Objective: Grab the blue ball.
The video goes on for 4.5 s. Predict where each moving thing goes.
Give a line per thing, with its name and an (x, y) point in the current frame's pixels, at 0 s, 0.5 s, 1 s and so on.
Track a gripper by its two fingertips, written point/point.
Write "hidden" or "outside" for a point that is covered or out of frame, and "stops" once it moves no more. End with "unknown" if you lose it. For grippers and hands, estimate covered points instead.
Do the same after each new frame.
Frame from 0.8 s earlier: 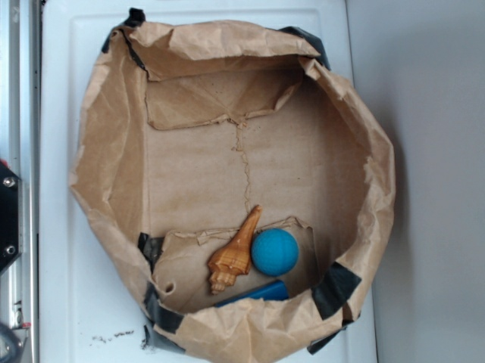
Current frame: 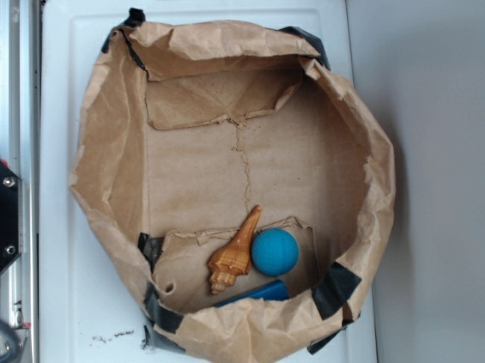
orange conch shell: (233, 253) (233, 253) (233, 253) (233, 253) (233, 253) (233, 253) (232, 253) (229, 252) (226, 251) (207, 259)
blue rectangular block: (253, 299) (253, 299) (253, 299) (253, 299) (253, 299) (253, 299) (244, 297) (220, 293) (197, 288) (175, 290)
black robot gripper: outside outside outside (189, 221)/(249, 209) (208, 213)/(266, 204) (230, 204)/(288, 199) (245, 205)/(300, 202) (247, 222)/(297, 220) (249, 240)/(294, 238) (233, 244)/(277, 244)

